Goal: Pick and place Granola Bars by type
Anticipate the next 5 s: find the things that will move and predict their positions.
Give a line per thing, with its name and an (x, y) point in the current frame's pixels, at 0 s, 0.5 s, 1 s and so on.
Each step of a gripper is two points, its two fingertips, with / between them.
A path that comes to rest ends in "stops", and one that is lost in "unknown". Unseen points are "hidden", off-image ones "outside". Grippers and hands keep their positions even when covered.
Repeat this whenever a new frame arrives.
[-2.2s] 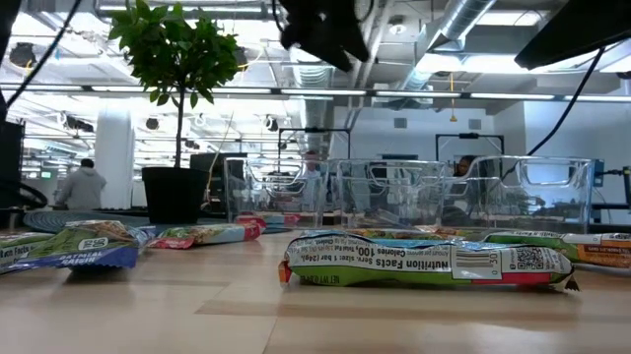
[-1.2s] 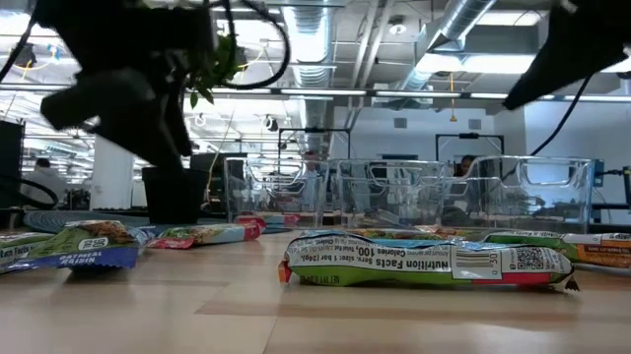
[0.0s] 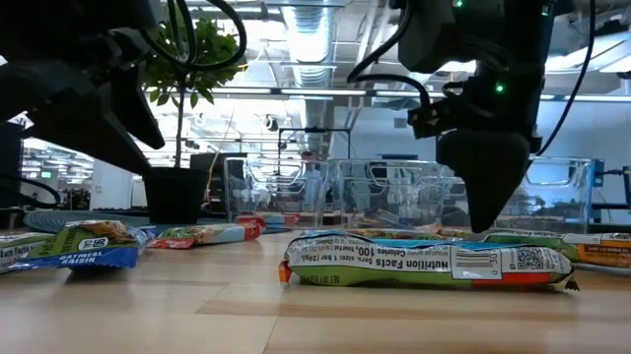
green and orange granola bar: (480, 236) (480, 236) (483, 236) (487, 236) (488, 236) (488, 219) (485, 140) (480, 89) (477, 128) (475, 167) (469, 199)
robot's left gripper: (160, 149)/(145, 173) (160, 149)/(146, 172) (162, 148)/(148, 171) (159, 150)/(144, 173) (159, 150)/(144, 174) (159, 150)/(144, 174) (161, 148)/(148, 171) (168, 143)/(158, 165) (170, 143)/(160, 165) (169, 143)/(160, 165) (173, 143)/(165, 164)
robot's right gripper: (481, 235)/(490, 221) (481, 233)/(491, 220) (483, 228)/(491, 218) (506, 256)/(512, 245) (504, 254)/(506, 249) (494, 226)/(495, 222) (497, 134)/(498, 131) (466, 84)/(474, 82) (452, 106)/(461, 103) (478, 164)/(487, 159) (463, 177)/(474, 173)

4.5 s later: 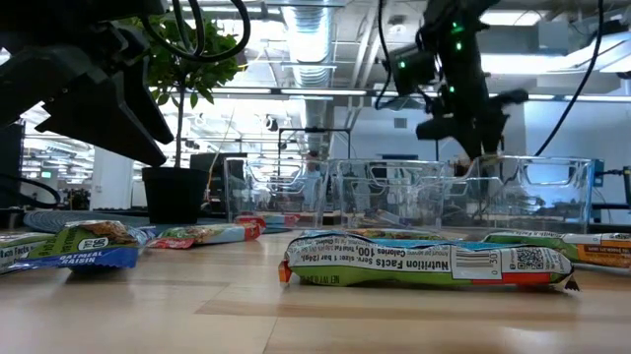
green and orange granola bar: (475, 167) (469, 199) (463, 224) stops
red and light blue granola bar: (205, 235) (205, 235) (205, 235) (205, 235) (205, 235) (205, 235) (205, 235) (207, 235) (210, 234) (213, 235) (238, 204)
robot's left gripper: (169, 143)/(160, 165) (173, 143)/(165, 164) (182, 146)/(177, 166) (220, 135)/(229, 150) (235, 183)/(250, 189) (226, 196)/(243, 198) (220, 211)/(235, 213) (213, 232)/(226, 234) (224, 231)/(237, 231) (212, 255)/(220, 265) (212, 251)/(212, 255)
robot's right gripper: (478, 164)/(487, 159) (463, 177)/(474, 173) (455, 175)/(478, 167) (452, 104)/(471, 105) (482, 2)/(487, 16) outside outside outside outside outside outside

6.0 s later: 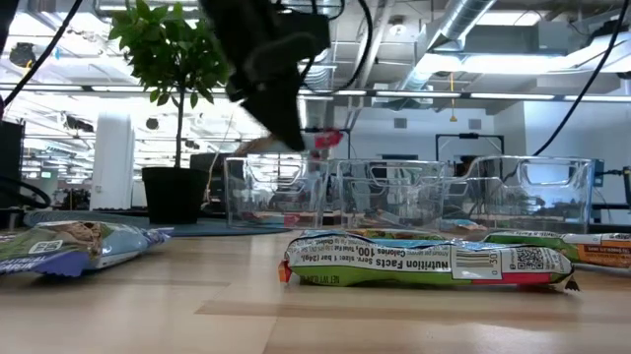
red and light blue granola bar: (288, 143) (290, 142) (289, 143) (283, 163) (276, 215) stops
robot's left gripper: (295, 151)/(301, 152) (307, 130)/(316, 131) (286, 149)/(295, 150) (284, 150)/(292, 151) (280, 151)/(294, 152) (287, 150)/(299, 152) (287, 136)/(293, 141) (234, 137)/(233, 153) (207, 131)/(210, 148) (211, 121)/(217, 136) (211, 117)/(217, 131)
robot's right gripper: outside outside outside outside outside outside/(501, 18) (497, 74)/(498, 90) (503, 153)/(500, 160) (525, 234)/(528, 232) (578, 262)/(580, 261) (581, 267)/(580, 264)

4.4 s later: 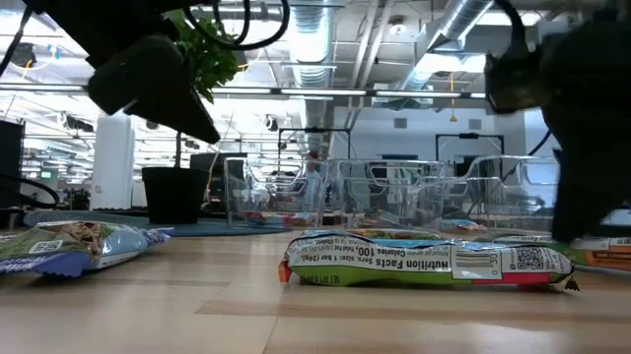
green and orange granola bar: (571, 252) (576, 252) (576, 252) (540, 151) (510, 111) (487, 118) (479, 161) (473, 213) (474, 219) (475, 224) (475, 224)
robot's left gripper: (210, 127)/(215, 142) (211, 117)/(217, 132) (211, 116)/(218, 130) (211, 116)/(218, 130) (211, 116)/(218, 131) (211, 116)/(218, 131) (211, 116)/(218, 130) (211, 116)/(218, 130) (190, 141)/(189, 156) (118, 191)/(70, 205) (124, 190)/(42, 206)
robot's right gripper: (561, 241)/(564, 244) (578, 267)/(579, 264) (571, 261)/(570, 258) (532, 171)/(533, 177) (468, 79)/(474, 86) (472, 119)/(482, 119) (463, 160)/(473, 158) (455, 174)/(475, 166) (449, 119)/(466, 120) (460, 87)/(467, 90) (480, 88)/(481, 92)

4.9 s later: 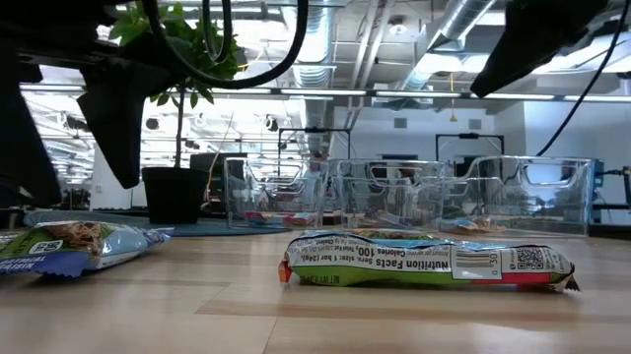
blue oatmeal raisin granola bar: (79, 247) (77, 246) (78, 245) (120, 227) (223, 168) (348, 96) (386, 104) (384, 154) (388, 213) (388, 219) (388, 219)
robot's left gripper: (130, 188)/(57, 204) (148, 216)/(68, 236) (158, 248)/(82, 269) (138, 257)/(103, 266) (228, 175)/(212, 182) (356, 94)/(351, 102) (385, 105)/(383, 111) (381, 140)/(379, 147) (377, 134)/(371, 151) (369, 95)/(362, 114) (289, 64)/(267, 64)
robot's right gripper: (474, 91)/(476, 94) (502, 57)/(499, 68) (518, 39)/(510, 55) (522, 33)/(512, 51) (523, 33)/(513, 50) (558, 16)/(535, 39) outside/(567, 23) outside/(566, 26) outside/(567, 27) (607, 17)/(568, 43) (569, 90)/(538, 93)

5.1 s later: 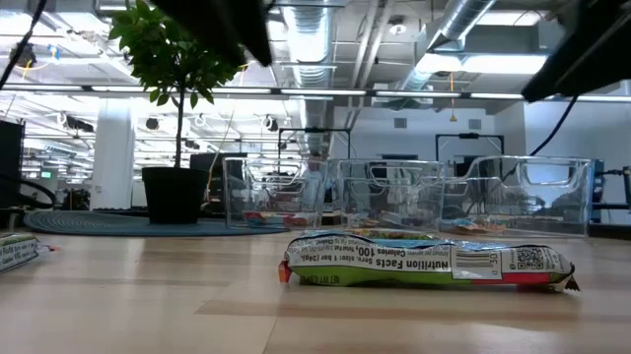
green and orange granola bar: (388, 239) (388, 239) (388, 239) (388, 239) (388, 239) (388, 239) (396, 239) (415, 171) (435, 86) (474, 106) (500, 131)
light blue and white granola bar: (392, 249) (392, 249) (392, 249) (392, 249) (392, 249) (378, 250) stops
robot's left gripper: (270, 66)/(244, 67) (182, 129)/(153, 149) (182, 117)/(164, 141) (183, 115)/(165, 139) (183, 115)/(166, 139) (184, 114)/(167, 139) stops
robot's right gripper: (554, 95)/(521, 99) (427, 111)/(425, 126) (390, 193)/(400, 196) (373, 209)/(390, 213) (376, 212)/(392, 217) (385, 254)/(398, 250) (395, 255)/(397, 251) (404, 207)/(405, 205) (430, 89)/(434, 94) (489, 108)/(497, 108) (490, 130)/(499, 128)

